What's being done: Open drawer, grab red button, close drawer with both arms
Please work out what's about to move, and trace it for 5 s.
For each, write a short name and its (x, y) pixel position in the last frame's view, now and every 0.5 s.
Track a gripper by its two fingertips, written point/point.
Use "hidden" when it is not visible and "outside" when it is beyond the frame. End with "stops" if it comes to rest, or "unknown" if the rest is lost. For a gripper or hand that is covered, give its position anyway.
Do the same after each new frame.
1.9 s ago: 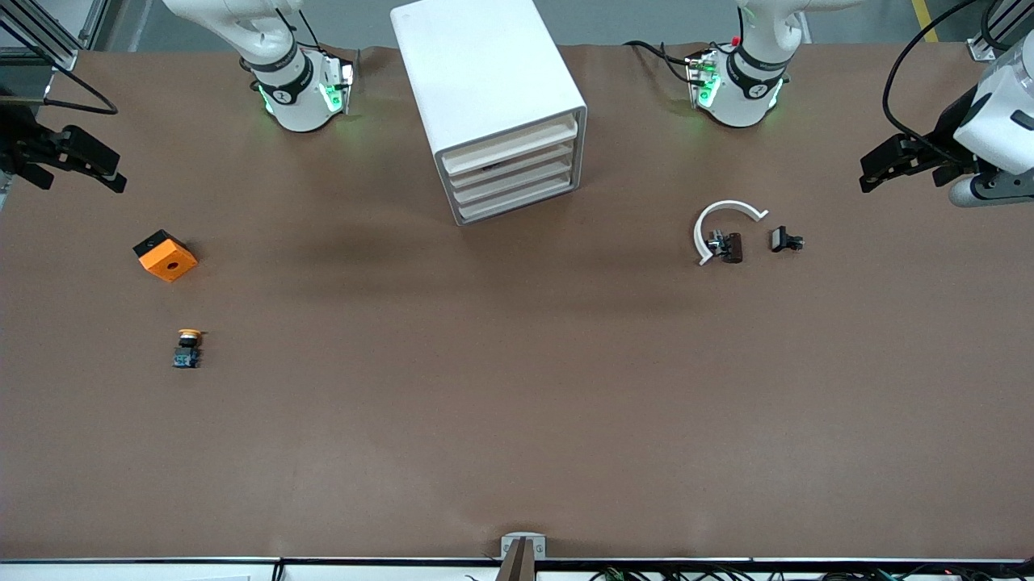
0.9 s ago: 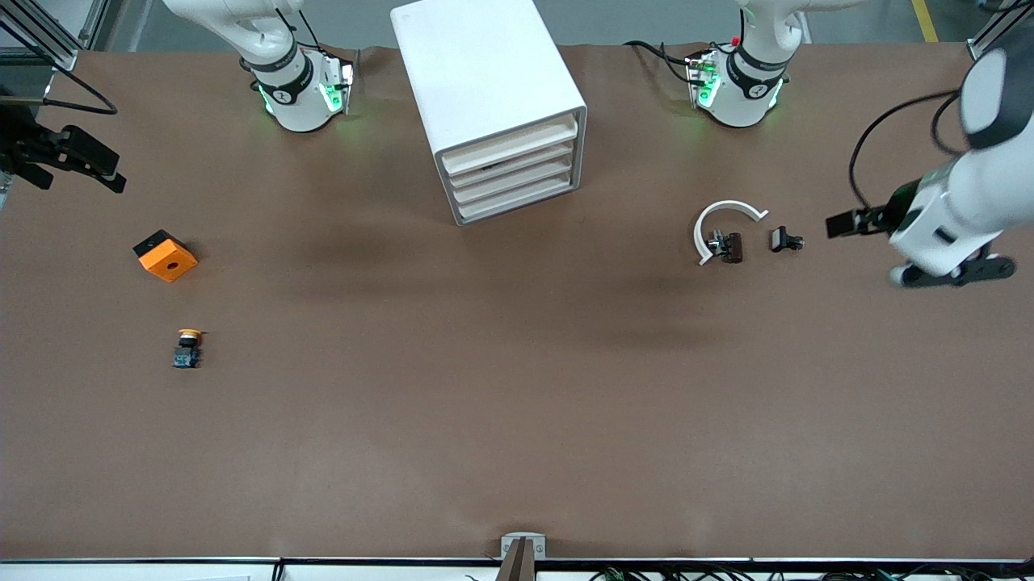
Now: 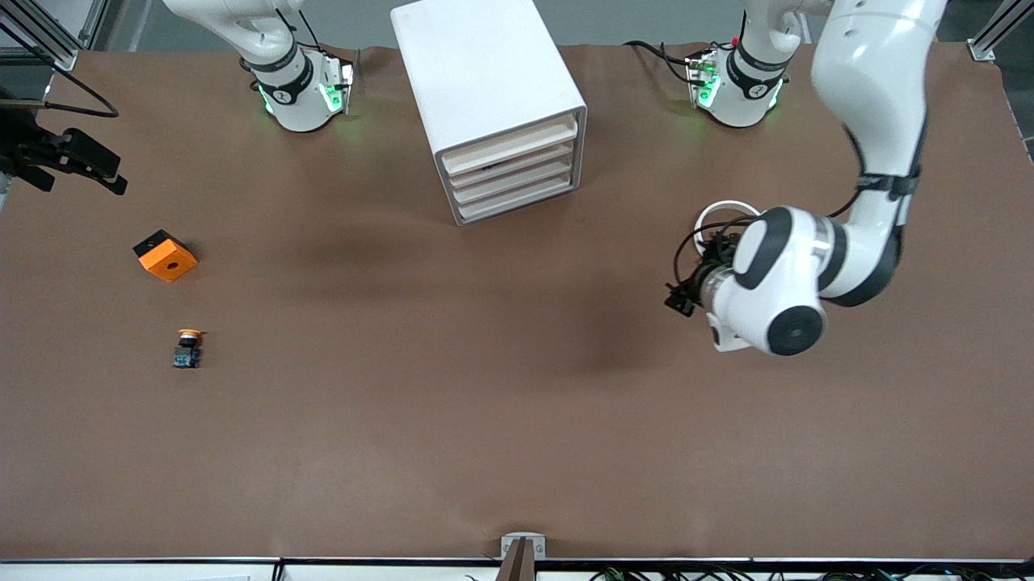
white drawer: (496, 118) (496, 118) (496, 118) (496, 118) (496, 118) (502, 134) (516, 166) (525, 189) stops
red push button: hidden hidden hidden hidden hidden (507, 176) (519, 196) (528, 219) stops
robot's left gripper: (670, 284)/(697, 245) (586, 264)/(594, 223) (549, 221)/(547, 191) (539, 178)/(537, 157) (533, 165)/(531, 150) (529, 155)/(529, 151) (552, 200)/(552, 197) (561, 217)/(562, 213) (573, 252)/(577, 228) (611, 295)/(621, 254) (688, 331)/(707, 286)
robot's right gripper: (55, 186)/(122, 189) (53, 185)/(120, 189) (53, 185)/(120, 189) (51, 185)/(118, 189) (55, 189)/(122, 192) (52, 189)/(119, 192) (49, 188)/(117, 192) (48, 188)/(116, 192) (59, 200)/(126, 202) (109, 229)/(178, 223) (141, 247)/(201, 250)

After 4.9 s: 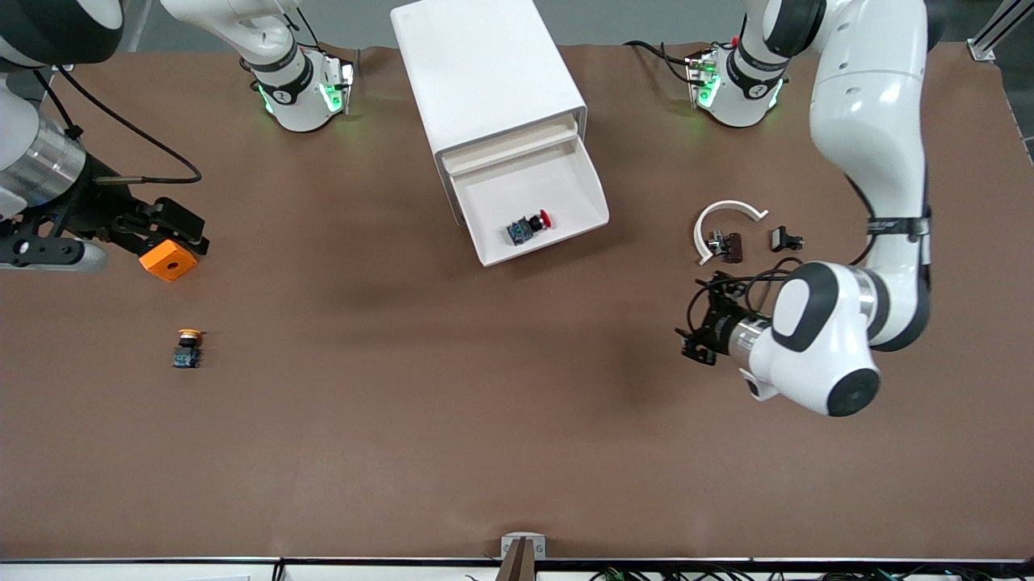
robot's left gripper: (679, 328)/(697, 283) (742, 338)/(772, 293) (824, 338)/(862, 296) (860, 333)/(903, 295) (866, 331)/(916, 303) (822, 333)/(876, 320) (782, 321)/(833, 312) (779, 314)/(830, 306) (774, 312)/(825, 303) (760, 307)/(810, 300) (745, 305)/(795, 298)
robot's right gripper: (142, 247)/(203, 248) (186, 227)/(222, 263) (343, 199)/(361, 249) (454, 201)/(473, 247) (503, 195)/(527, 234) (507, 219)/(530, 258) (502, 229)/(524, 268) (509, 221)/(531, 258) (508, 219)/(531, 256) (515, 223)/(531, 248) (517, 225)/(527, 241)

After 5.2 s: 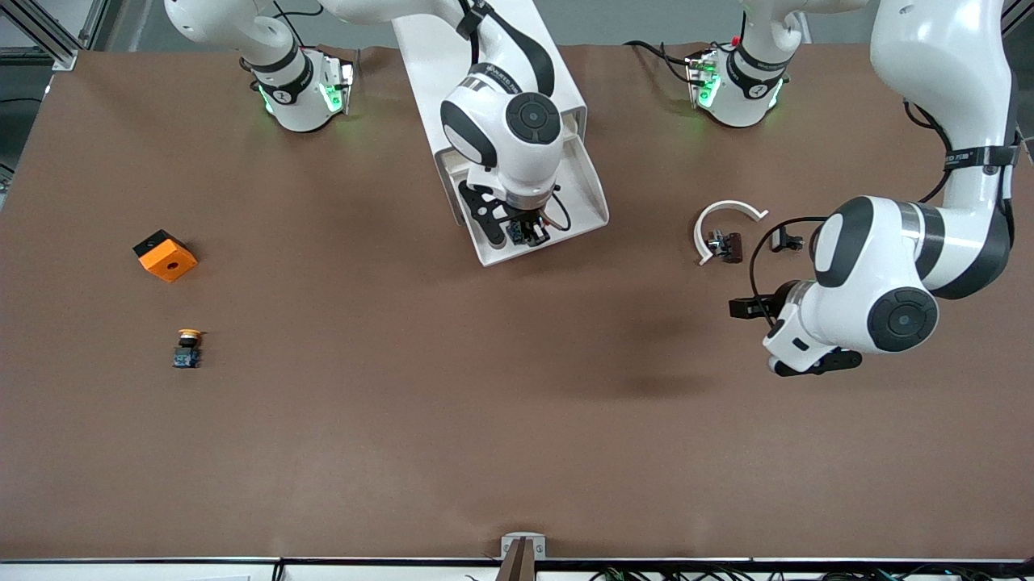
white drawer: (527, 195) (527, 195) (527, 195) (519, 178) (504, 140) (496, 118) stops
red push button: (528, 226) (513, 230) (391, 256) (257, 281) (215, 318) (189, 331) (210, 337) (223, 343) stops
robot's left gripper: (738, 304)/(788, 297) (670, 305)/(717, 293) (580, 283)/(624, 270) (535, 239)/(578, 230) (510, 204)/(552, 194) (503, 180)/(544, 171) (501, 177)/(543, 169) (502, 185)/(545, 176) (574, 285)/(619, 265) (722, 332)/(771, 309) (809, 289)/(868, 269)
robot's right gripper: (515, 224)/(525, 240) (496, 224)/(507, 242) (379, 253)/(395, 271) (248, 288)/(270, 295) (204, 328)/(226, 329) (181, 342)/(201, 341) (200, 346)/(219, 345) (212, 352)/(230, 351) (217, 354)/(236, 353) (204, 354)/(242, 352) (163, 352)/(211, 348)

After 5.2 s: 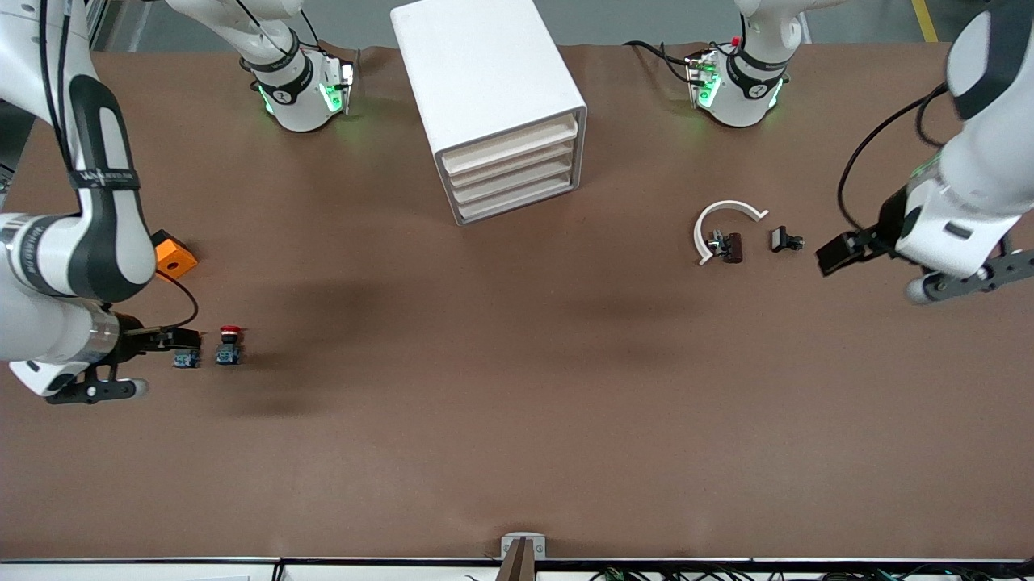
robot's left gripper: (826, 268)/(887, 252) (870, 194)/(935, 189) (859, 172)/(924, 169) (860, 173)/(925, 170) (864, 174)/(929, 170) (864, 174)/(928, 170) (864, 174)/(928, 170) (862, 174)/(927, 170) (854, 173)/(923, 169) stops
robot's right gripper: (144, 348)/(194, 344) (131, 349)/(183, 344) (128, 351)/(180, 347) (100, 352)/(157, 348) (62, 306)/(124, 303) (51, 276)/(115, 272) (69, 223)/(131, 219) (62, 228)/(126, 224) (36, 248)/(104, 244) (57, 246)/(127, 238) (36, 244)/(107, 238)

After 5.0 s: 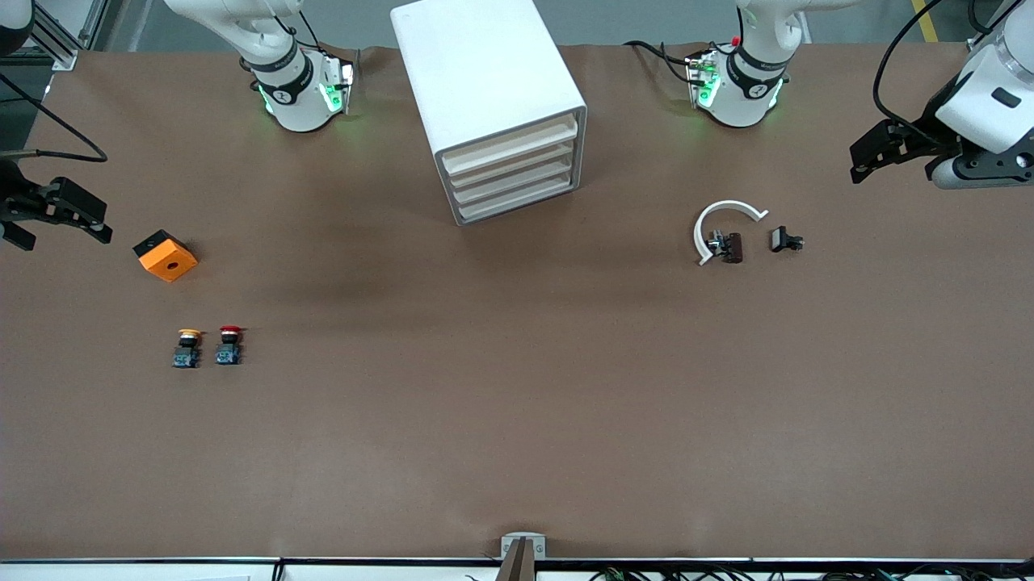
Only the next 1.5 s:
robot's right gripper: (36, 244)/(107, 238) (36, 245)/(107, 239) (14, 241)/(87, 236) (36, 234)/(107, 227)

